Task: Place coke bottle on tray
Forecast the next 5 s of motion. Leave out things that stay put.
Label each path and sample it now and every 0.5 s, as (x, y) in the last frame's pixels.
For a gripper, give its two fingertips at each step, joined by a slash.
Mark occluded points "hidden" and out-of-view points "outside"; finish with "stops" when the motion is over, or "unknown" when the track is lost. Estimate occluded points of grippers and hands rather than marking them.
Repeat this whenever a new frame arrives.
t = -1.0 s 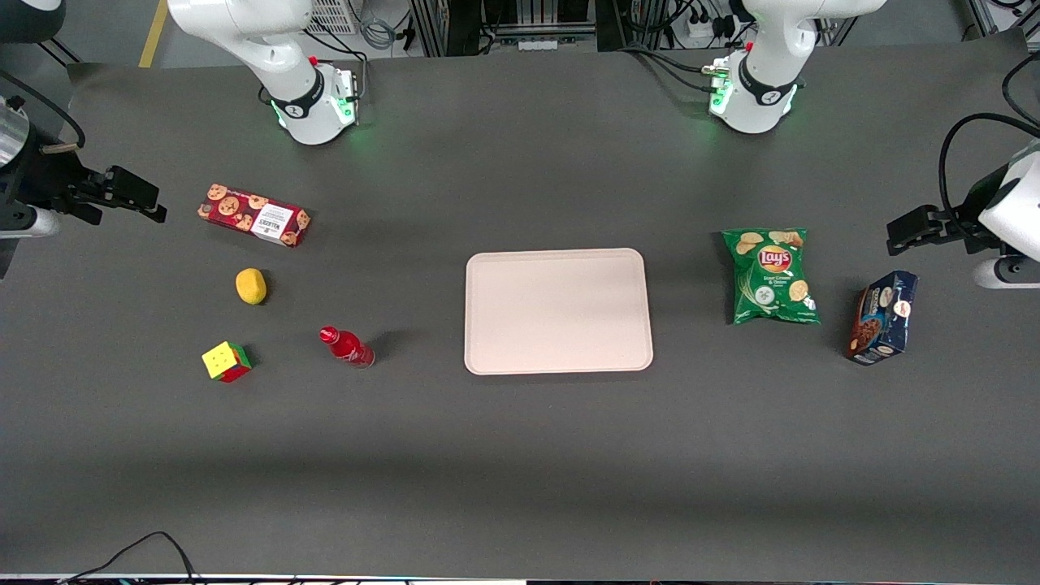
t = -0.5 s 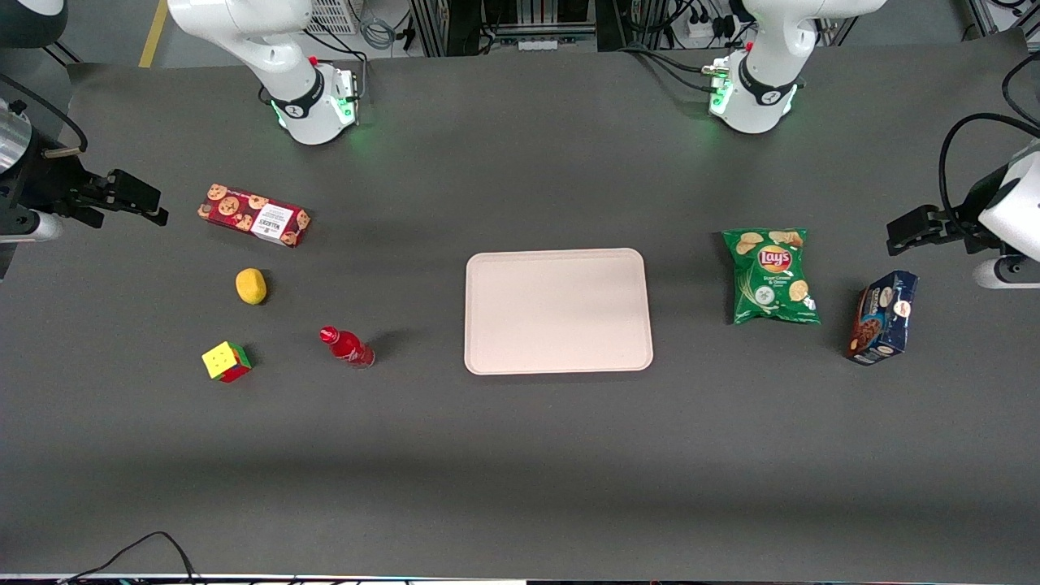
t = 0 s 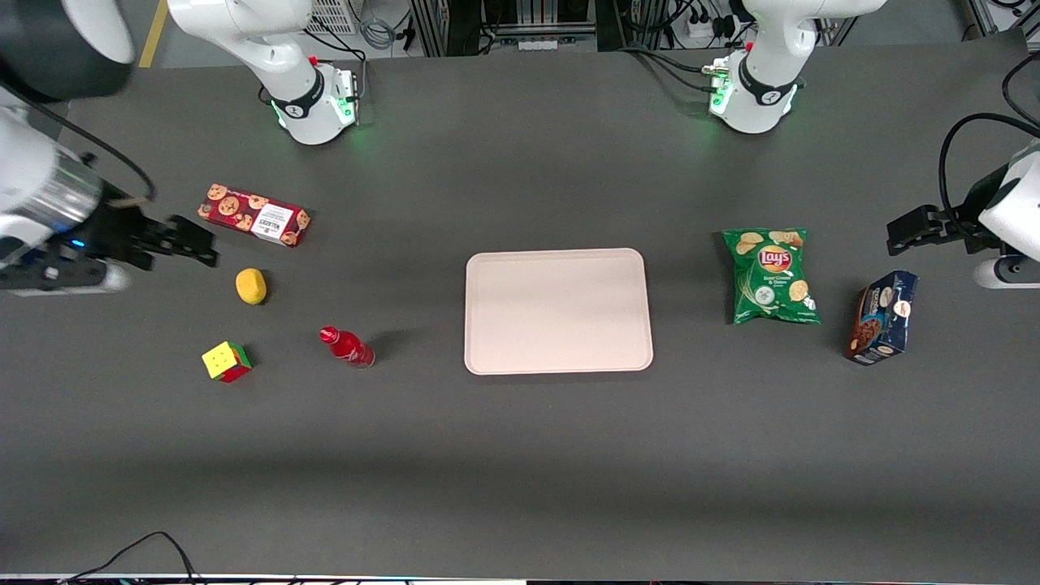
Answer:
red coke bottle: (348, 346) (348, 346) (348, 346) (348, 346) (348, 346) (349, 348) (345, 343) (393, 307) (442, 279) (475, 290) (488, 297)
gripper: (155, 265)/(214, 262) (263, 313)/(315, 308) (297, 323)/(345, 319) (306, 335)/(352, 330) (313, 339)/(351, 334) (329, 338)/(345, 336) (324, 333)/(340, 330) (334, 284)/(352, 282) (435, 249)/(453, 248) (466, 278)/(483, 278) (483, 285)/(499, 285)

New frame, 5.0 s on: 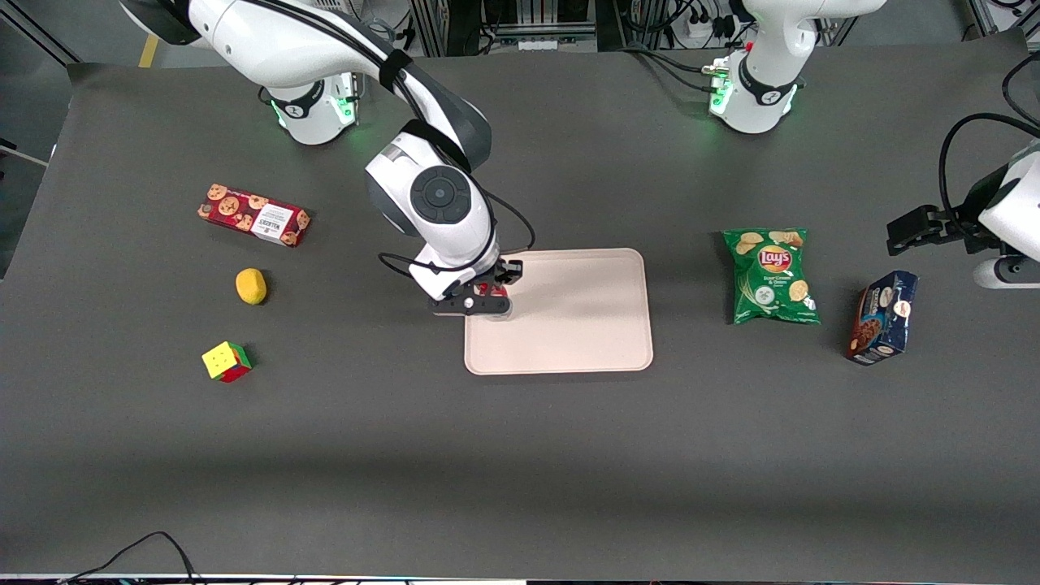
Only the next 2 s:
gripper: (483, 285)/(500, 285) (485, 289)/(503, 289) (467, 290)/(515, 292) (338, 307)/(393, 312) (195, 277)/(253, 276)

